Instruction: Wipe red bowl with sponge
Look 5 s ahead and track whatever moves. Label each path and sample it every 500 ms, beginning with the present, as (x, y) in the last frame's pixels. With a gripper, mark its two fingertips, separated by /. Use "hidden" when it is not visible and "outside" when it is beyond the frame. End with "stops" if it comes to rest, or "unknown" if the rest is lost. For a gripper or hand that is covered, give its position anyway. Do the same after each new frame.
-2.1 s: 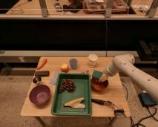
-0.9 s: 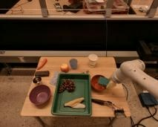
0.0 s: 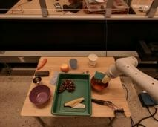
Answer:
green sponge: (99, 77) (94, 78) (96, 81) (100, 80) (102, 77) (95, 78) (95, 84) (104, 81) (105, 78) (98, 77) (99, 79)
robot's right gripper: (104, 76)/(104, 75) (99, 77)/(99, 77) (101, 80)/(101, 79) (106, 80)/(106, 79) (107, 76)/(107, 75) (98, 77)/(98, 76) (98, 82)/(99, 81) (111, 81)/(111, 80) (111, 77)/(111, 76) (102, 76)/(103, 75) (103, 81)/(103, 80)

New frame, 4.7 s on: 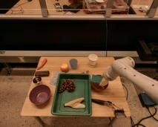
green sponge: (96, 80) (100, 78) (104, 76) (100, 77) (97, 79) (103, 81) (105, 78) (98, 77) (94, 78) (101, 79) (105, 79)
robot's right gripper: (101, 78)/(101, 77) (107, 81)/(107, 80) (112, 77)/(112, 76) (104, 74)/(104, 74) (100, 79)/(100, 78) (108, 81)/(109, 80) (110, 77)/(111, 76) (100, 75)/(100, 74) (98, 78)/(99, 77) (109, 81)/(109, 80) (107, 76)/(107, 75)

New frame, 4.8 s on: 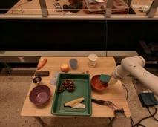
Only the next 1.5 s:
green sponge: (105, 79) (105, 80) (104, 82) (104, 84)
robot's right gripper: (110, 78)/(110, 77) (102, 76)/(103, 75) (101, 83)/(101, 82) (108, 82)/(108, 81)

